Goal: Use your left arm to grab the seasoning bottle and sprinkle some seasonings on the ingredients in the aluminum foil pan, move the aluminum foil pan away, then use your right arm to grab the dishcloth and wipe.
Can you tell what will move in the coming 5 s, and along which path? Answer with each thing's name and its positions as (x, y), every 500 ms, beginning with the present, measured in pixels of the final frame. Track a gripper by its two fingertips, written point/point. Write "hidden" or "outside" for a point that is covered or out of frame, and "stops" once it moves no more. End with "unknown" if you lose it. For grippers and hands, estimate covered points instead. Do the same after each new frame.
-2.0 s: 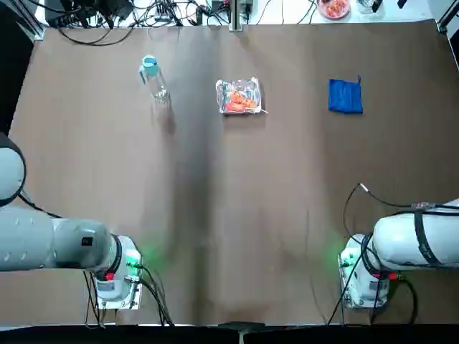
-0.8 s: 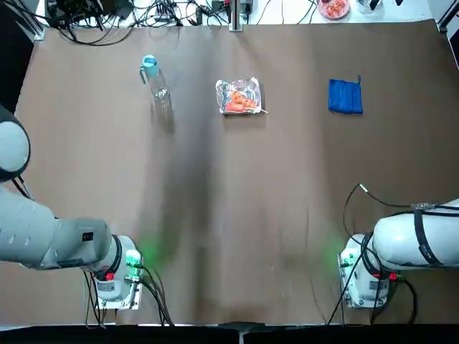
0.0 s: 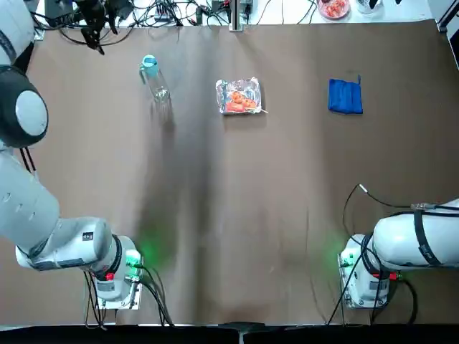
left gripper: (103, 54)/(116, 34) (119, 65)/(126, 44) (127, 76)/(134, 55) (135, 87)/(142, 67) (137, 89)/(144, 69) (140, 90)/(147, 70) (138, 90)/(145, 70) (138, 89)/(145, 70) (140, 88)/(146, 70) (141, 86)/(145, 73) (142, 84)/(144, 77)
right gripper: (372, 9)/(397, 4) (369, 10)/(395, 4) (369, 10)/(394, 3) (369, 11)/(394, 3) (369, 11)/(394, 3) (369, 11)/(394, 3) (369, 11)/(394, 3) (372, 16)/(397, 10) (375, 20)/(400, 13) (373, 20)/(398, 13) (370, 20)/(395, 12)

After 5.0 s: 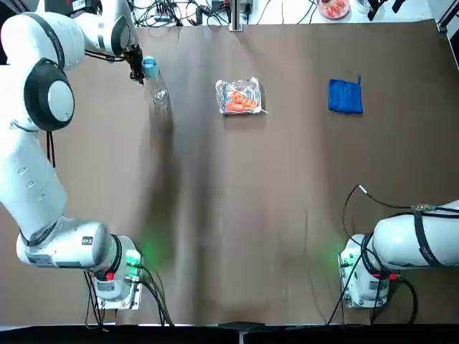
clear seasoning bottle with blue cap: (154, 80) (158, 72) (171, 59) (186, 60) (192, 61) (195, 69) (202, 76) (199, 72) (198, 70) hidden hidden
left gripper: (142, 84)/(144, 77) (145, 77)/(147, 70) (157, 65)/(159, 58) (171, 64)/(173, 57) (177, 63)/(179, 57) (181, 70)/(184, 65) (189, 74)/(191, 69) (189, 68)/(192, 63) (191, 65)/(193, 60) (194, 71)/(197, 66) (197, 75)/(200, 70)

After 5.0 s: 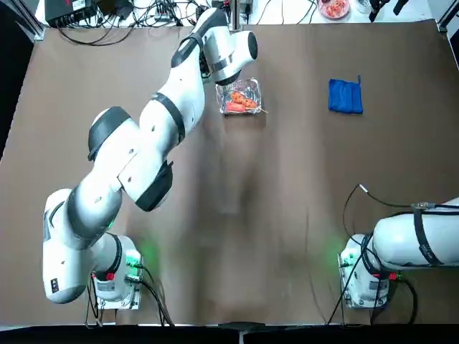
clear seasoning bottle with blue cap: hidden hidden (203, 76) (193, 54) (171, 34) (151, 39) (144, 55) (147, 63) (150, 71) (153, 77) (153, 77)
left gripper: (197, 75)/(200, 70) (199, 75)/(201, 70) (193, 71)/(196, 66) (178, 53)/(181, 48) (157, 39)/(159, 33) (138, 46)/(140, 40) (132, 63)/(134, 57) (135, 70)/(137, 63) (138, 77)/(140, 70) (139, 79)/(142, 71) (131, 64)/(138, 50)

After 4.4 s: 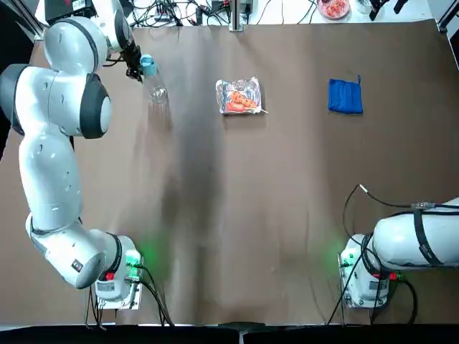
left gripper: (141, 82)/(143, 75) (132, 67)/(139, 54) (124, 52)/(134, 33) (114, 44)/(129, 23) (105, 40)/(123, 20) (100, 34)/(121, 17) (97, 24)/(123, 16) (113, 39)/(138, 37) (144, 69)/(167, 69) (174, 90)/(194, 88) (200, 102)/(218, 99)
right gripper: (372, 21)/(397, 14) (373, 21)/(397, 15) (373, 22)/(398, 17) (373, 22)/(398, 18) (373, 22)/(398, 20) (373, 22)/(398, 20) (373, 22)/(398, 20) (373, 22)/(398, 20) (373, 22)/(398, 21) stops

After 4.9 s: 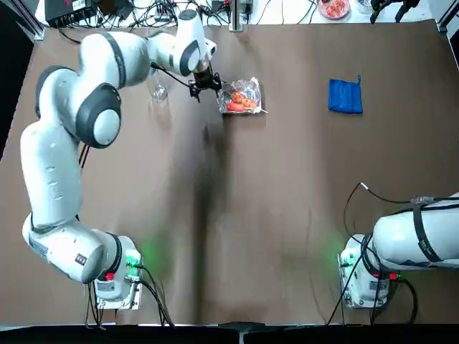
aluminum foil pan with food: (239, 97) (239, 97) (239, 97) (241, 104) (246, 125) (251, 147) (250, 159) stops
blue dishcloth: (345, 96) (345, 96) (345, 96) (345, 96) (345, 96) (345, 96) (345, 96) (339, 97) (313, 100) (281, 105) (262, 107)
left gripper: (199, 102)/(218, 99) (206, 102)/(220, 99) (214, 103)/(223, 99) (220, 110)/(225, 106) (224, 131)/(229, 127) (227, 151)/(231, 148) (224, 159)/(233, 155) (215, 146)/(231, 141) (190, 91)/(212, 86) (160, 62)/(182, 62) (127, 36)/(151, 40)
right gripper: (373, 23)/(398, 21) (362, 42)/(385, 41) (352, 61)/(372, 60) (344, 77)/(362, 76) (342, 86)/(357, 86) (339, 95)/(352, 95) (339, 95)/(348, 95) (337, 92)/(340, 92) (312, 91)/(316, 91) (281, 92)/(285, 92) (263, 94)/(267, 94)

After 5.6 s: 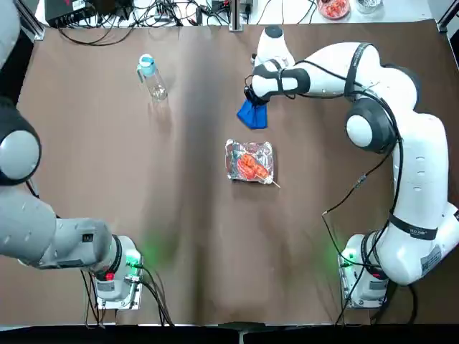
blue dishcloth: (253, 113) (248, 115) (256, 105) (253, 106) (249, 109) (258, 104) (248, 107) (254, 110) (262, 107) (281, 86) (316, 75)
left gripper: (101, 22)/(127, 22) (90, 22)/(117, 22) (90, 23)/(117, 25) stops
right gripper: (253, 105)/(257, 105) (248, 108)/(251, 108) (257, 97)/(260, 97) (253, 98)/(257, 98) (249, 101)/(253, 101) (259, 97)/(262, 97) (249, 99)/(252, 99) (254, 102)/(257, 102) (262, 95)/(266, 95) (283, 72)/(287, 72) (317, 62)/(321, 63)

